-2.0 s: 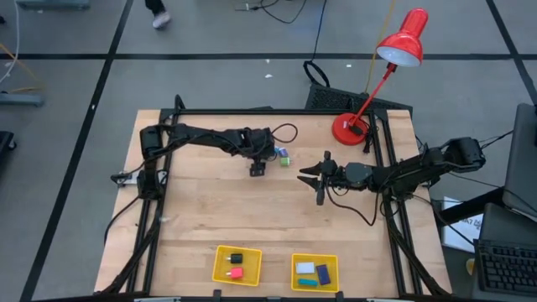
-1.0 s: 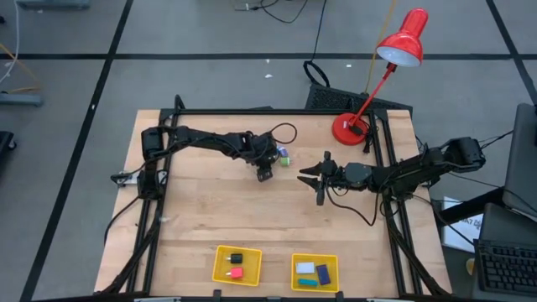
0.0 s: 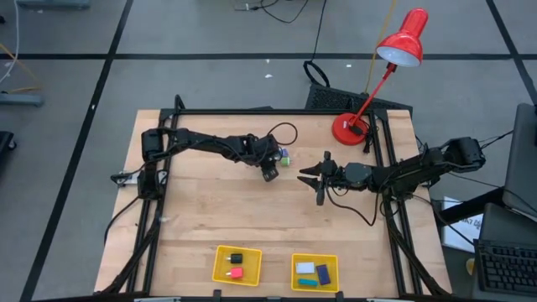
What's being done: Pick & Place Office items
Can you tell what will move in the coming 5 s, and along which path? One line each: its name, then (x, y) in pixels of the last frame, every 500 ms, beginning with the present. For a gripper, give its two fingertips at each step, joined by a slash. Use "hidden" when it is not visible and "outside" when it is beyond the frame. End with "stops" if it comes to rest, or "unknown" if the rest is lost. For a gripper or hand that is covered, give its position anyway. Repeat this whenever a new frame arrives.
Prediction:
black charger with white base: hidden hidden hidden (258, 216) hidden hidden hidden hidden hidden hidden (250, 262)
robot's left gripper: (269, 157)/(274, 165) (268, 158)/(271, 164) (271, 178)/(271, 186) (250, 238)/(247, 247) (244, 255)/(240, 264) (250, 263)/(246, 272) (251, 262)/(247, 271) (251, 261)/(247, 270) (249, 262)/(245, 271) (251, 257)/(246, 271) (254, 245)/(249, 259)

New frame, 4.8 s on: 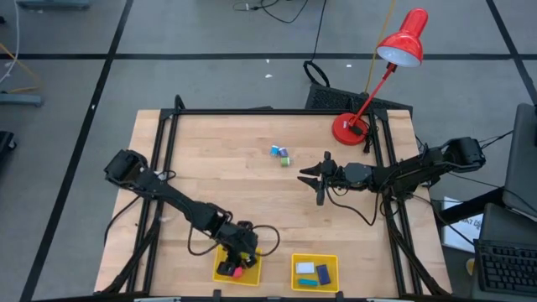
green charger: (285, 162) (285, 162) (285, 162) (285, 162) (285, 162) (285, 162) (282, 164) (277, 166) (271, 167) stops
robot's left gripper: (251, 254)/(245, 268) (258, 226)/(253, 242) (249, 198)/(247, 213) (238, 174)/(238, 187) (234, 155)/(237, 167) (234, 154)/(237, 165) stops
robot's right gripper: (298, 176)/(299, 171) (298, 176)/(299, 171) (298, 178)/(300, 173) (300, 180)/(301, 175) (293, 163)/(296, 155) (285, 168)/(287, 158) (279, 170)/(281, 162) (275, 171)/(278, 163) (277, 170)/(280, 162) (266, 173)/(271, 162) (268, 172)/(274, 161)

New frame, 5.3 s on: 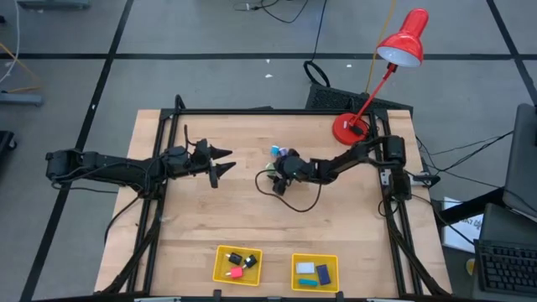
green charger: (271, 169) (271, 173) (272, 177) (269, 172) (266, 166) (266, 164) (259, 174) (248, 191) (225, 230) hidden hidden
robot's left gripper: (233, 152)/(236, 162) (233, 152)/(236, 163) (234, 156)/(237, 165) (245, 163)/(248, 169) (266, 163)/(271, 168) (268, 163)/(271, 167) (268, 166)/(270, 170) (253, 189)/(253, 195) (229, 227)/(226, 236) (228, 250)/(226, 258) (227, 256)/(225, 264)
robot's right gripper: (268, 175)/(273, 164) (267, 173)/(270, 166) (267, 182)/(267, 176) (267, 176)/(266, 170) (263, 169)/(264, 162) (264, 167)/(264, 160) (265, 171)/(267, 158) (285, 162)/(289, 150) (304, 151)/(309, 142) stops

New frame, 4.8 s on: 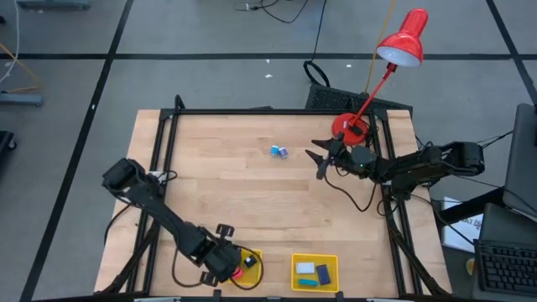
purple charger: (283, 153) (283, 153) (283, 153) (283, 153) (283, 153) (283, 153) (283, 153) (283, 153) (284, 153) (300, 148) (309, 151)
robot's left gripper: (229, 254)/(226, 262) (226, 257)/(224, 265) (227, 255)/(224, 266) (234, 246)/(232, 264) (248, 210)/(248, 230) (252, 188)/(251, 205) (253, 164)/(250, 178) (251, 153)/(252, 166) (252, 153)/(253, 165) (253, 152)/(253, 165) (251, 146)/(254, 159)
robot's right gripper: (306, 149)/(310, 141) (305, 150)/(310, 142) (305, 150)/(310, 142) (305, 150)/(310, 142) (305, 150)/(310, 142) (302, 156)/(307, 148) (283, 154)/(290, 145) (280, 155)/(286, 149) (281, 155)/(284, 150) (296, 150)/(298, 145) (304, 153)/(307, 148)

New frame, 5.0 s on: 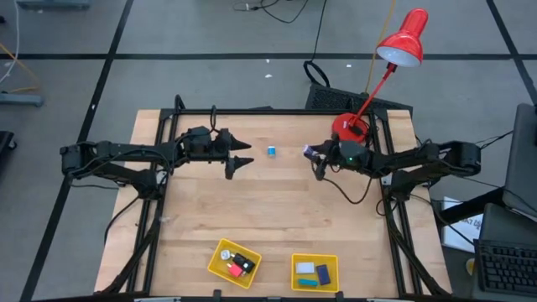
purple charger: (309, 151) (305, 160) (304, 169) (304, 173) (304, 165) stops
robot's left gripper: (251, 146)/(254, 159) (252, 145)/(255, 157) (252, 145)/(255, 157) (252, 145)/(255, 157) (251, 148)/(255, 154) (252, 148)/(257, 154) (261, 150)/(266, 152) (270, 158)/(275, 160) (289, 162)/(294, 165) (298, 160)/(303, 164) (300, 163)/(305, 167)
robot's right gripper: (304, 153)/(307, 148) (302, 163)/(303, 158) (302, 177)/(302, 171) (302, 177)/(302, 171) (302, 170)/(302, 164) (301, 169)/(302, 163) (299, 169)/(300, 162) stops

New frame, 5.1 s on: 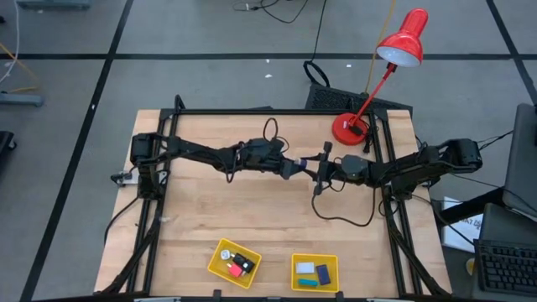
purple charger: (300, 164) (300, 162) (297, 161) (288, 161) (278, 184) (249, 227) hidden hidden hidden hidden (224, 263)
robot's left gripper: (299, 163)/(305, 167) (300, 161)/(303, 163) (298, 158)/(300, 162) (289, 157)/(291, 162) (283, 177)/(284, 183) (242, 236)/(239, 245) (223, 257)/(220, 265) (221, 258)/(218, 267) (226, 259)/(223, 272) (225, 263)/(220, 279) (239, 202)/(236, 221)
robot's right gripper: (298, 165)/(300, 158) (298, 165)/(300, 158) (297, 166)/(300, 157) (303, 166)/(305, 156) (323, 158)/(324, 150) stops

